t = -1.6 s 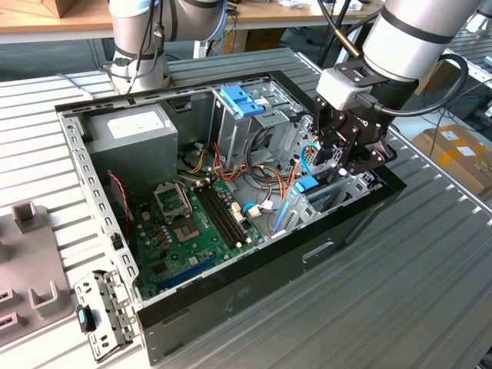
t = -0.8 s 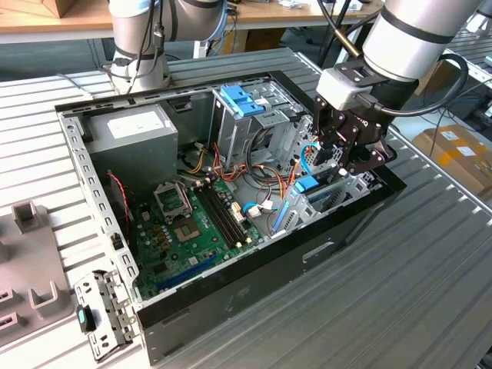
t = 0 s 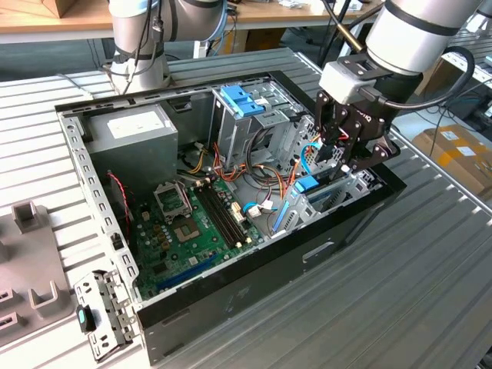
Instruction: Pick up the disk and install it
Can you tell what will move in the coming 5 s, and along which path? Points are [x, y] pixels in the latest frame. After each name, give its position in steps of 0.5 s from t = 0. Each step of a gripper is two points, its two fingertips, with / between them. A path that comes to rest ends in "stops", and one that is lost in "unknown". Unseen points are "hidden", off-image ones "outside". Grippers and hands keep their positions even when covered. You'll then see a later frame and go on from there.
gripper: [321, 160]/[335, 175] [321, 160]/[335, 175] [323, 157]/[337, 172] [323, 157]/[337, 172] [323, 156]/[337, 171] [324, 156]/[338, 171] [325, 155]/[338, 171] [325, 155]/[339, 171] [325, 155]/[339, 171] [326, 154]/[340, 169] [329, 149]/[343, 164]

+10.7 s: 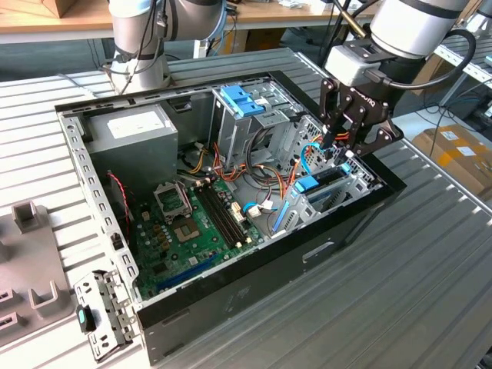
gripper: [326, 147]/[339, 162] [326, 147]/[339, 162] [326, 147]/[340, 162] [326, 147]/[340, 162] [328, 149]/[338, 160] [331, 153]/[334, 156] stops

